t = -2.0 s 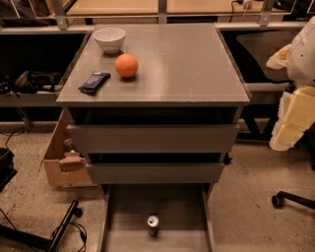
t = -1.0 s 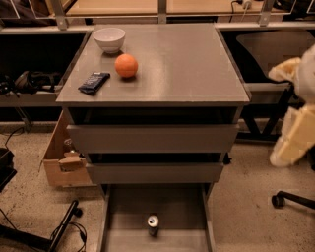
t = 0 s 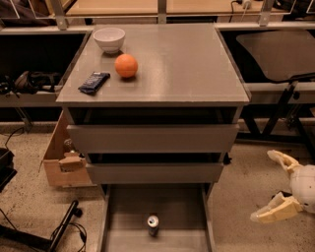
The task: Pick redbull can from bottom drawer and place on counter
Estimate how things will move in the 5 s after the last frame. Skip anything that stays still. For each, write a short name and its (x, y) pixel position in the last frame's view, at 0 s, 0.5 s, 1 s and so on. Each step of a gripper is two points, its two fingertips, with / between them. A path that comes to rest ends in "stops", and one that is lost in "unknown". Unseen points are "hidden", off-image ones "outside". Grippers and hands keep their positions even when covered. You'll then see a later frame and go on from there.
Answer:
robot gripper: (269, 153)/(252, 218) (267, 155)/(251, 215) (264, 156)/(248, 215) (233, 160)/(217, 214) (197, 168)/(183, 218) (177, 179)/(163, 224) (166, 188)/(153, 230) (164, 189)/(153, 231) (158, 192)/(152, 235) (157, 194)/(153, 236) (157, 199)/(156, 240)

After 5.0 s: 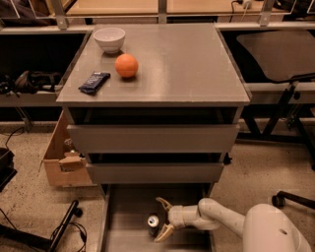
Red Bull can: (154, 225) (153, 225) (153, 225) (158, 215) (163, 204) (179, 195) (190, 200) (195, 163) (190, 118) (180, 87) (176, 69)
robot gripper: (157, 199)/(156, 240) (154, 205)/(153, 242) (145, 213)/(145, 234) (150, 203)/(148, 218) (155, 193)/(151, 202) (170, 181)/(165, 191) (181, 181)/(176, 192) (186, 142)/(179, 153) (182, 96)/(173, 106) (174, 63)/(164, 73) (174, 47)/(161, 55)

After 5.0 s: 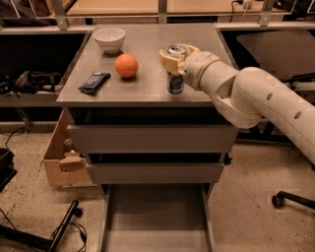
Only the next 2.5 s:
Red Bull can: (176, 69) (179, 70) (183, 70) stops
robot gripper: (174, 47)/(161, 55) (177, 48)/(166, 55) (181, 50)/(170, 56) (182, 49)/(170, 56) (196, 43)/(165, 58) (209, 36)/(161, 60)

